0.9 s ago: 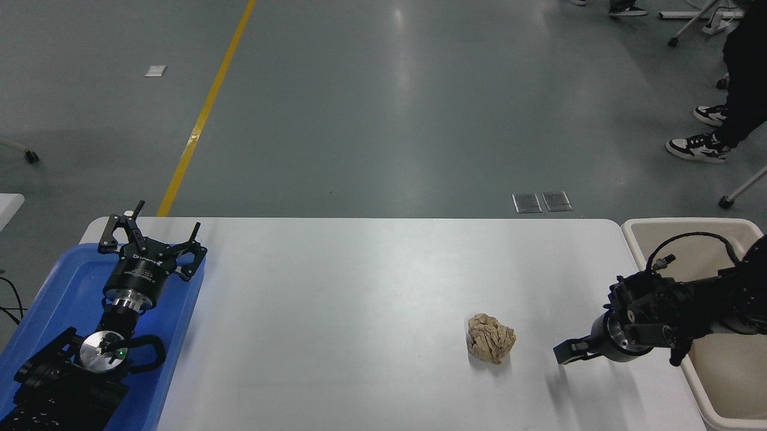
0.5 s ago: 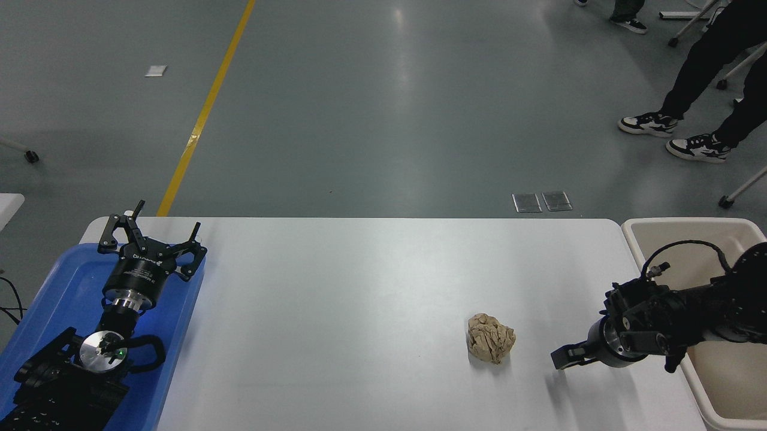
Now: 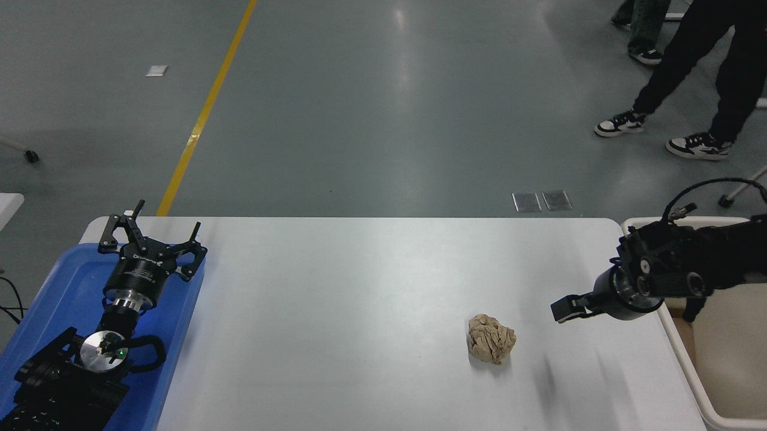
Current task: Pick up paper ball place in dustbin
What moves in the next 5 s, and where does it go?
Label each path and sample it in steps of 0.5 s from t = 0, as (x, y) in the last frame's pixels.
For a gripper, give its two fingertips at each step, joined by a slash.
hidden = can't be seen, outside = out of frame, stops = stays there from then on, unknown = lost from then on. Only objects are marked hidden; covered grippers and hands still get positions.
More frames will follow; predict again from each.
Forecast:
crumpled brown paper ball: (490, 339) (490, 339) (490, 339) (490, 339) (490, 339) (492, 339) (498, 333) (512, 291) (571, 218) (679, 185) (747, 200)
robot's right gripper: (562, 324)/(610, 317) (534, 232)/(590, 233) (502, 221)/(564, 214) (469, 249)/(524, 247) (478, 312)/(527, 311) (474, 331)/(519, 330) (501, 333)/(501, 333) (515, 289)/(515, 289) (559, 202)/(559, 202) (669, 168)/(669, 168) outside

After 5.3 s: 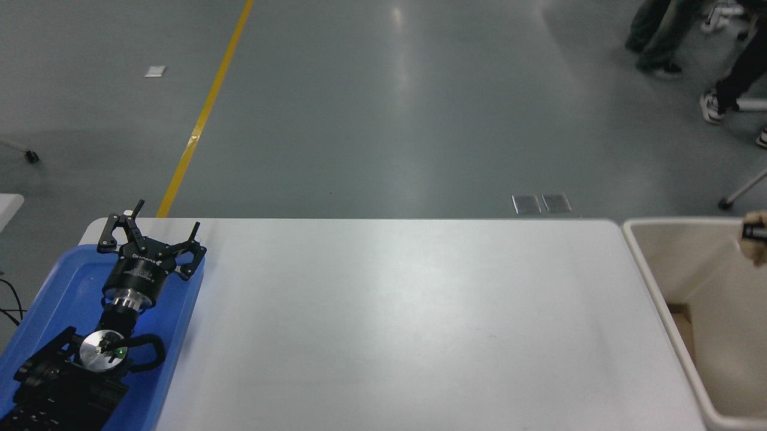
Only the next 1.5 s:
crumpled brown paper ball: (760, 238) (715, 312) hidden hidden
robot's right gripper: outside (710, 305)/(741, 315) (702, 298)/(757, 318) (704, 257)/(765, 266)

